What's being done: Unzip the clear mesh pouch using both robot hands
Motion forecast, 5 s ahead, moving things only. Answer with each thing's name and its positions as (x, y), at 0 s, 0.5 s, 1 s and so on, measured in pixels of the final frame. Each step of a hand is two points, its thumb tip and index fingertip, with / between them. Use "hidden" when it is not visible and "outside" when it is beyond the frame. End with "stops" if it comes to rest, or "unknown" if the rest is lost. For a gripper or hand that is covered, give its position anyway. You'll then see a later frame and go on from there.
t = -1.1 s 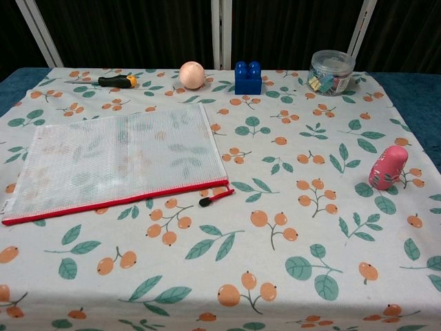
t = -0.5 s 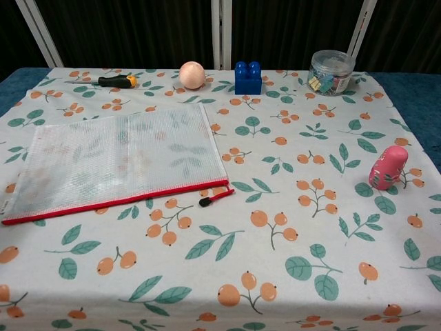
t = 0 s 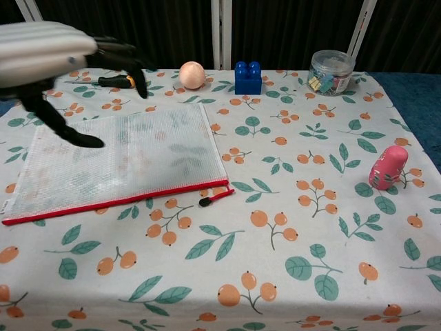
clear mesh pouch with red zipper: (118, 162) (118, 162) (118, 162) (118, 162) (118, 162) (118, 162) (117, 159) (106, 154) (100, 153) (99, 152) (90, 143)
left robot hand: (102, 144)/(145, 97) (180, 175)/(216, 141) (202, 191)/(237, 162) (213, 203)/(241, 179) (220, 209)/(238, 192) (223, 208)/(230, 197) (216, 171)/(217, 165) (176, 110)/(173, 104) (154, 87)/(149, 83) (145, 86)/(139, 81) (131, 92)/(124, 86)
right robot hand: outside outside outside outside outside outside outside (351, 47)/(345, 0) (245, 79)/(222, 25) (185, 112)/(165, 85) (160, 94)/(154, 83)

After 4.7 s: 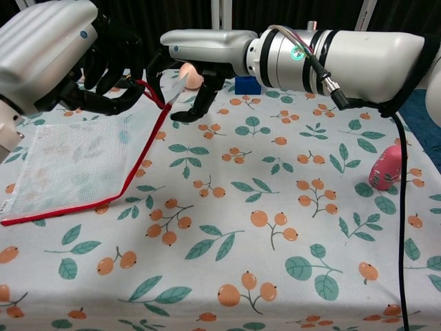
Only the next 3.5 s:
clear mesh pouch with red zipper: (99, 152) (83, 134) (164, 92) (173, 82) (183, 73) (196, 70) (195, 128) (207, 163)
left robot hand: (143, 86)/(136, 81) (121, 97)/(114, 91) (105, 124)/(100, 119) (87, 142)/(82, 137) (69, 157)/(64, 151) (51, 155)/(47, 150) (32, 157)/(30, 117) outside
right robot hand: (172, 117)/(163, 105) (150, 74)/(146, 63) (154, 39)/(150, 26) (172, 17)/(168, 12) (191, 0)/(186, 0) (210, 0)/(205, 0) (236, 79)/(222, 73) (320, 121)/(287, 85)

